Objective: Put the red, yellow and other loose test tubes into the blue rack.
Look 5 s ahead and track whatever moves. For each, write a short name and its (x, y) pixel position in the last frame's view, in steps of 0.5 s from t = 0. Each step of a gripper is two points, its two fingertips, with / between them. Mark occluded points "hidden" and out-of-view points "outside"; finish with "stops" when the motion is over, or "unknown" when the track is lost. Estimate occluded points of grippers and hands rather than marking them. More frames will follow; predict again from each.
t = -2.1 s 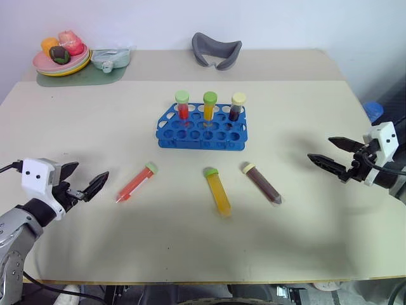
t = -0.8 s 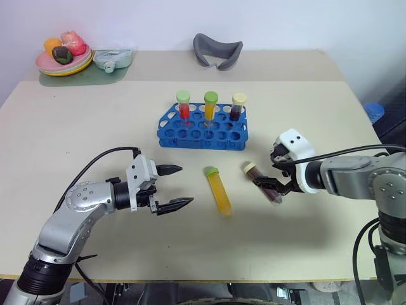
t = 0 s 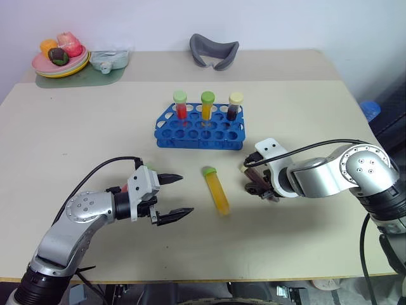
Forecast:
dark brown test tube with cream cap: (262, 184) (259, 181) (250, 159) (234, 117) (232, 117) (233, 119) (233, 122) (233, 125) stops
yellow test tube with green cap: (218, 191) (218, 191) (218, 191) (218, 191) (217, 191) (215, 191) (215, 191) (215, 191) (215, 191) (215, 189) (228, 187)
left gripper: (183, 177)/(194, 208) (184, 177)/(195, 208) (175, 170)/(189, 199) (167, 161)/(183, 186) (169, 161)/(185, 186) (169, 162)/(185, 187) (162, 160)/(179, 185) (156, 158)/(172, 182) (151, 159)/(167, 182) (150, 165)/(166, 190) (153, 162)/(169, 187)
right gripper: (246, 188)/(270, 175) (252, 182)/(265, 174) (243, 158)/(256, 152) (223, 112)/(241, 106) (222, 111)/(240, 107) (223, 114)/(242, 111) (217, 136)/(238, 128) (210, 157)/(235, 145) (205, 178)/(231, 163) (208, 189)/(228, 180) (216, 189)/(239, 180)

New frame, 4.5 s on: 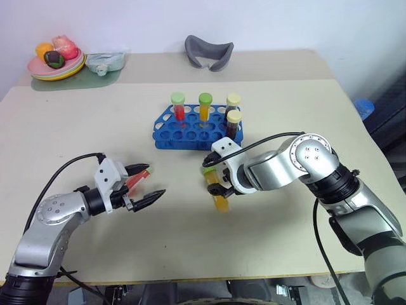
yellow test tube with green cap: (215, 189) (228, 187) (238, 186) (237, 185) (238, 183) (225, 158) (204, 108) (198, 117) (204, 122) (206, 128) (206, 128)
left gripper: (150, 165)/(166, 190) (153, 162)/(169, 187) (155, 160)/(172, 184) (157, 159)/(173, 184) (158, 158)/(174, 183) (153, 154)/(171, 177) (141, 147)/(162, 166) (141, 148)/(163, 166) (141, 149)/(164, 167) (137, 147)/(160, 164) (119, 149)/(145, 162)
right gripper: (208, 189)/(228, 180) (216, 189)/(239, 180) (223, 189)/(247, 179) (227, 187)/(245, 179) (230, 185)/(243, 178) (217, 159)/(231, 151) (193, 104)/(210, 96) (188, 112)/(203, 106) (190, 113)/(210, 104) (185, 115)/(211, 96) (186, 134)/(207, 100)

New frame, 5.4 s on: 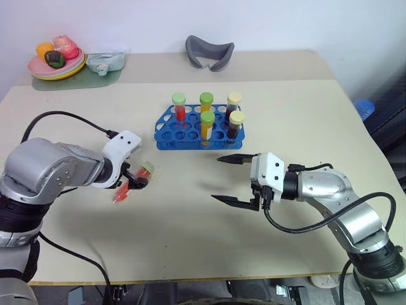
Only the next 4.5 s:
red test tube with light green cap: (133, 182) (134, 182) (130, 179) (131, 180) (150, 147) (175, 107) (182, 114) (185, 118) (186, 123) (184, 128)
left gripper: (116, 172)/(147, 183) (119, 177)/(147, 187) (124, 175)/(139, 183) (126, 175)/(136, 182) (145, 140)/(158, 147) (170, 97)/(186, 103) (176, 108)/(192, 113) (178, 112)/(194, 116) (180, 114)/(195, 119) (159, 104)/(188, 119)
right gripper: (211, 196)/(217, 159) (208, 200)/(214, 163) (207, 200)/(213, 163) (206, 199)/(213, 162) (213, 191)/(222, 158) (222, 182)/(235, 153) (227, 178)/(242, 152) stops

